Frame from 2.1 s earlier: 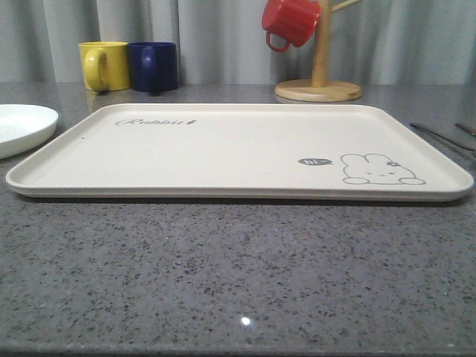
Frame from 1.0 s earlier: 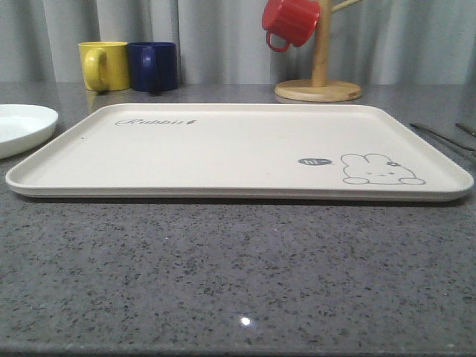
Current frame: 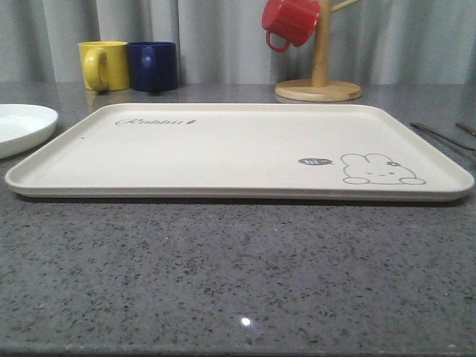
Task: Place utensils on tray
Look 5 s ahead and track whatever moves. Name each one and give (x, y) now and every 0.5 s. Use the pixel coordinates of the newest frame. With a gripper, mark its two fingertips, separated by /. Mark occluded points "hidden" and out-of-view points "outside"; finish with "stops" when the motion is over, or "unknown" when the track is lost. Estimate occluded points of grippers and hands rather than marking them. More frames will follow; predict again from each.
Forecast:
white plate: (0, 131) (0, 131) (0, 131) (0, 126) (5, 61) (64, 52) (155, 104) (176, 130) (177, 139) stops
robot's left gripper: outside outside outside outside outside outside (74, 24)/(75, 24) (85, 66)/(86, 66) (74, 67)/(101, 63) outside outside

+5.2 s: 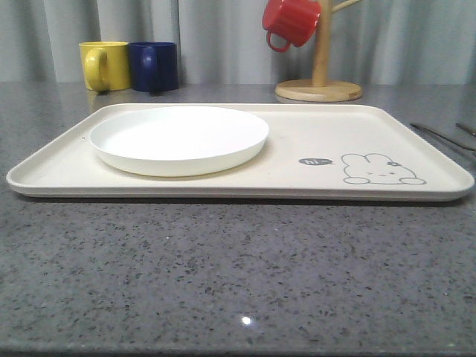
metal fork: (461, 147) (461, 147) (461, 147) (461, 147) (461, 147) (461, 147) (461, 147) (460, 147) (456, 115) (407, 82) (338, 111)
robot's right gripper: outside outside outside outside outside outside (454, 74)/outside (428, 130)/(465, 133) (445, 128)/(450, 129) (390, 42)/(395, 44) (309, 95)/(314, 97)

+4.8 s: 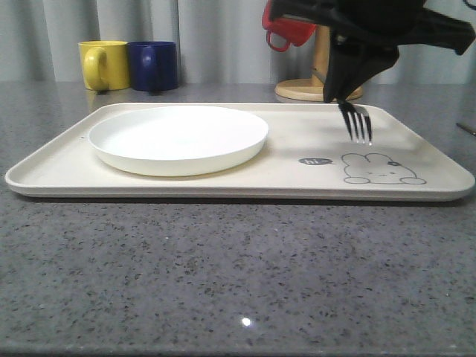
metal fork: (343, 105) (331, 121) (319, 137) (309, 150) stops
metal chopsticks: (475, 149) (475, 149) (475, 149) (475, 149) (475, 149) (475, 149) (475, 142) (475, 130) (408, 102) (357, 116) (348, 131)
robot's right gripper: (325, 78)/(331, 80) (299, 115)/(304, 116) (290, 121)/(305, 124) (303, 80)/(330, 86) (471, 62)/outside outside outside outside (380, 51)/(389, 54) (328, 116)/(337, 119) (325, 124)/(335, 127)

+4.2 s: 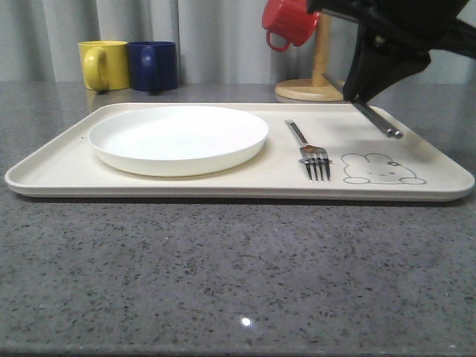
metal chopsticks: (363, 106) (353, 122) (344, 138) (336, 150) stops
metal spoon: hidden hidden hidden hidden hidden hidden hidden hidden (415, 100) (397, 131) (385, 152)
robot's right gripper: (345, 81)/(354, 83) (326, 125)/(334, 128) (318, 119)/(340, 126) (356, 77)/(388, 83) outside outside outside outside (391, 72)/(396, 73) (370, 122)/(375, 122) (357, 120)/(387, 125)

